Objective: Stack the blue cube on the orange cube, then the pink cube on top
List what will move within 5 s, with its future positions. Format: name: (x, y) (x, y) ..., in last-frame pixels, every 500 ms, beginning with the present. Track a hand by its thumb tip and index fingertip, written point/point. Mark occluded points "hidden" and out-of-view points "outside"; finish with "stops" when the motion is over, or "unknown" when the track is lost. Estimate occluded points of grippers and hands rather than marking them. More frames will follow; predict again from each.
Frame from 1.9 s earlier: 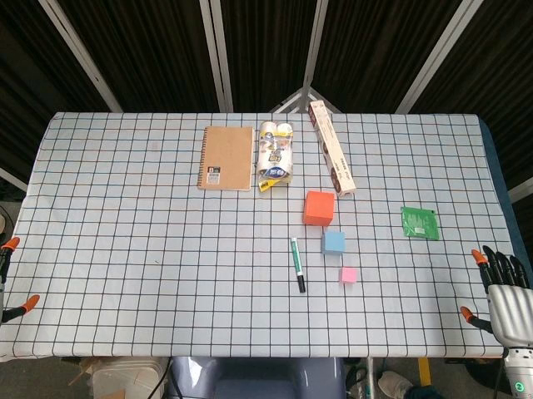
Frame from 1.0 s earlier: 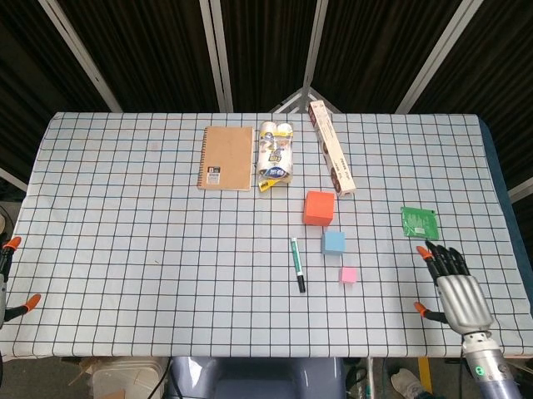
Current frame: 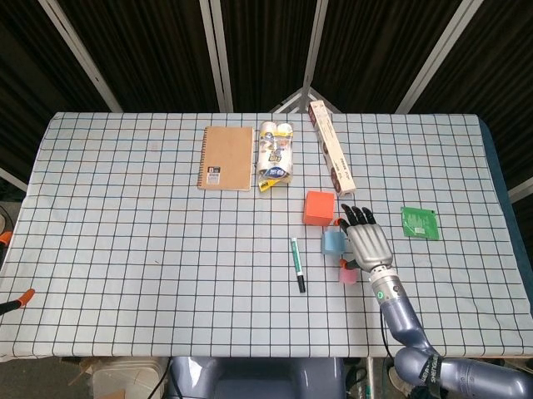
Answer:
blue cube: (333, 243) (333, 243) (334, 243) (338, 239) (342, 224) (325, 208) (315, 198) (316, 198) (324, 198) stops
right robot hand: (341, 260)/(335, 224) (341, 257)/(336, 227) (336, 256)/(332, 229) (338, 249)/(337, 226) (343, 235)/(341, 211) (326, 219)/(322, 194) (316, 209)/(311, 184) (317, 208)/(313, 184) (325, 208)/(320, 184) stops

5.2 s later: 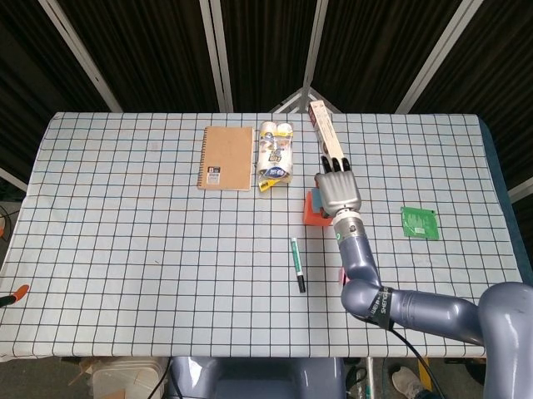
right robot hand: (323, 211)/(318, 186) (321, 209)/(316, 185) (320, 210)/(315, 186) (319, 211)/(315, 185) (321, 212)/(314, 172) (322, 216)/(312, 168) (337, 225)/(326, 174) (361, 248)/(352, 198) (369, 289)/(361, 250) (355, 293)/(350, 262) (350, 290)/(347, 263)

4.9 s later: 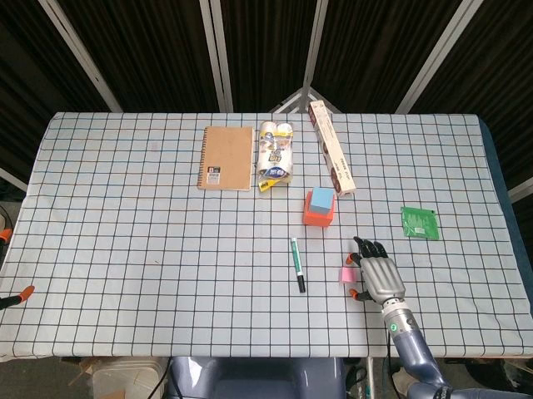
pink cube: (347, 275) (347, 275) (347, 275) (348, 274) (359, 247) (354, 210) (334, 188) (327, 191) (322, 193) stops
right robot hand: (351, 290)/(347, 263) (348, 288)/(346, 267) (346, 285)/(344, 266) (347, 281)/(345, 265) (357, 254)/(355, 237) (351, 218)/(349, 200) (332, 196)/(330, 178) (323, 198)/(322, 180) (318, 201)/(317, 183) stops

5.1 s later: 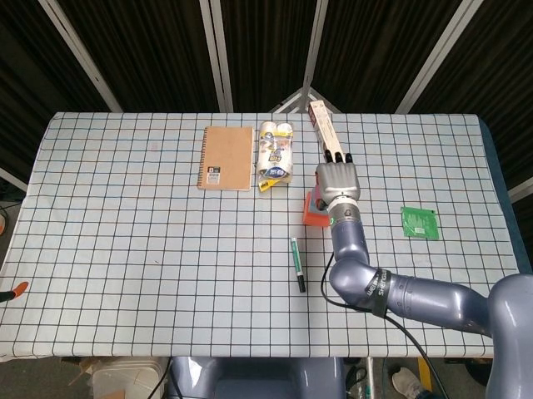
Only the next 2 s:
right robot hand: (319, 201)/(317, 183) (321, 204)/(317, 167) (330, 215)/(323, 164) (364, 247)/(357, 193) (416, 297)/(414, 243)

